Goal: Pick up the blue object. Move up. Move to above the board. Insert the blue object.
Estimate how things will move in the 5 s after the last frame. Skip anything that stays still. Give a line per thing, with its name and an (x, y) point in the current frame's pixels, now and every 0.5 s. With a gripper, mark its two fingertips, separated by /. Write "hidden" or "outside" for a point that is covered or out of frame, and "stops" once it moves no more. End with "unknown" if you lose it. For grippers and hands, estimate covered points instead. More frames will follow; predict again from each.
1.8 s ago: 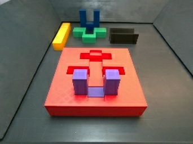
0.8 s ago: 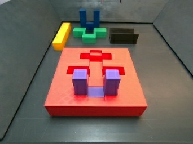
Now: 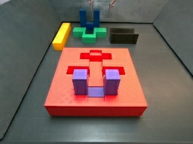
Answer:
blue U-shaped block: (90, 20) (90, 20) (90, 20) (90, 20) (90, 20) (90, 20) (90, 18) (90, 18) (89, 15) (89, 10) hidden
gripper: (109, 11)/(92, 9) (107, 13)/(90, 11) (106, 15)/(90, 13) (106, 16)/(90, 14) (105, 17)/(90, 16) (101, 17)/(94, 16) (100, 15)/(93, 14) (100, 14)/(93, 14) (100, 15)/(93, 15) outside outside

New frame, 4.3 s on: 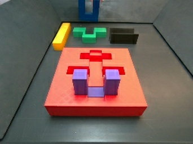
blue U-shaped block: (89, 10) hidden hidden hidden hidden hidden (90, 1) (95, 10) (101, 21) (105, 30) (104, 37)
gripper: (100, 7)/(92, 6) outside outside outside outside outside outside outside (132, 4)/(116, 7) (123, 27)/(109, 28) (122, 34)/(108, 35)

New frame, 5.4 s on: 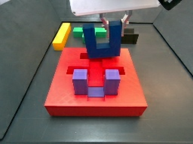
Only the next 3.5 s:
blue U-shaped block: (103, 41) (99, 39) (100, 41) (98, 42) (95, 43) (94, 46) (95, 49) (95, 51)
gripper: (121, 34)/(108, 35) (117, 33)/(105, 34) (118, 34)/(105, 36) (116, 36)/(103, 38) (112, 37)/(99, 38) (111, 39)/(99, 40) (112, 46)/(100, 47) (112, 48)/(100, 49)

